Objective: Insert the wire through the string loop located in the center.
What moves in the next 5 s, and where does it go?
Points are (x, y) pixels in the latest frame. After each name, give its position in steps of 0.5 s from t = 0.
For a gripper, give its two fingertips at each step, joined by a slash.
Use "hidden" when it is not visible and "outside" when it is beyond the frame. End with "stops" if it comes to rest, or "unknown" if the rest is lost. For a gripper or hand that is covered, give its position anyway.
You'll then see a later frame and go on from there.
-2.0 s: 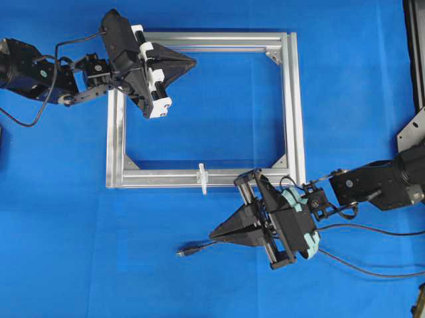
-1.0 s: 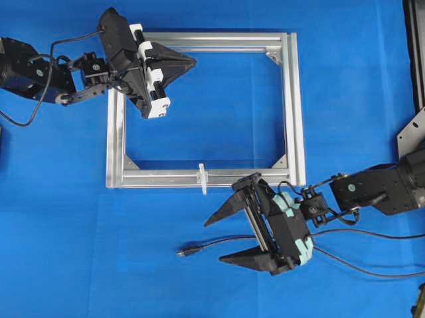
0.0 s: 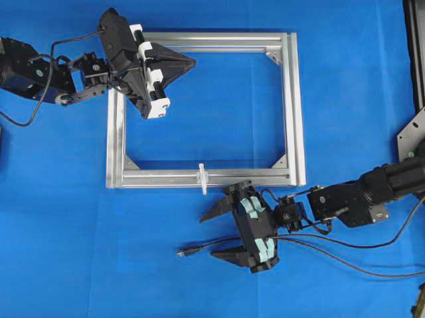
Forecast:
black wire with USB plug: (302, 244) (303, 242) (304, 240) (305, 237) (305, 236) (305, 236) (305, 236) (305, 236) (313, 230) (322, 224) (329, 217)
robot's left gripper: (193, 65)/(194, 68) (192, 66)/(193, 69) (192, 67)/(193, 70) (192, 67)/(192, 70) (191, 68)/(192, 71) (191, 68)/(192, 71) (191, 70)/(192, 73) (190, 70)/(191, 73) (191, 70)/(191, 73) (189, 72)/(190, 75) (189, 75)/(190, 77)
robot's right gripper: (210, 257)/(201, 223) (206, 242)/(206, 241) (207, 244)/(207, 243) (213, 244)/(212, 243) (213, 244)/(213, 243) (213, 244)/(213, 243) (213, 244)/(213, 243) (213, 244)/(213, 243) (213, 244)/(213, 243) (238, 234)/(238, 233) (258, 227)/(258, 226)

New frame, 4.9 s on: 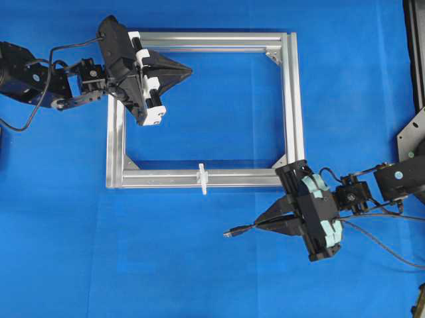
black wire with USB plug: (329, 219) (328, 209) (326, 183) (326, 184) (326, 184) (326, 184) (326, 184) (326, 184) (321, 186) (313, 191) (309, 193)
robot's right gripper: (257, 227)/(257, 226) (254, 213)/(254, 212) (246, 173)/(246, 172) (247, 174)/(246, 173) (247, 175)/(246, 174) (247, 176)/(247, 174) (247, 176)/(247, 175) (246, 176)/(246, 175) (239, 177)/(239, 176) (220, 180)/(219, 179) (208, 181)/(208, 179)

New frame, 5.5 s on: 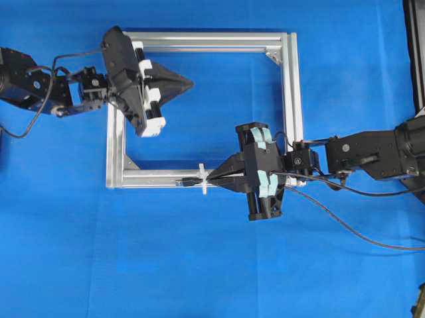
robot's left gripper: (190, 87)/(191, 89) (191, 142)/(191, 145) (189, 170)/(188, 173) (189, 157)/(187, 193) (187, 158)/(183, 203) (186, 160)/(183, 204) (186, 160)/(183, 204) (186, 161)/(183, 204) (186, 161)/(183, 204) (186, 161)/(183, 204) (187, 178)/(186, 185)

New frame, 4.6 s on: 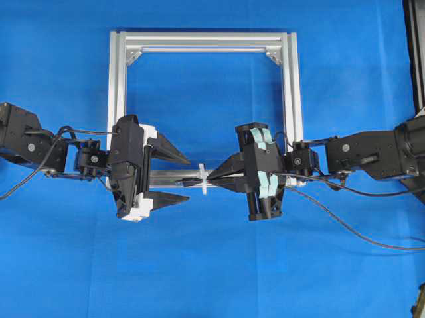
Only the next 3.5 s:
black wire with USB plug: (305, 195) (305, 195) (305, 196) (301, 199) (270, 211) (249, 213) (250, 214) (255, 216)
robot's left gripper: (186, 161)/(183, 203) (187, 178)/(186, 185) (186, 178)/(185, 185) (181, 178)/(181, 185) (122, 169)/(122, 176) (84, 162)/(83, 169) (86, 163)/(85, 171) (86, 149)/(81, 186)
robot's right gripper: (208, 181)/(208, 180) (208, 181)/(208, 180) (209, 195)/(208, 167) (210, 204)/(207, 159) (209, 206)/(205, 160) (207, 208)/(204, 162) (208, 208)/(204, 163) (211, 210)/(208, 164)

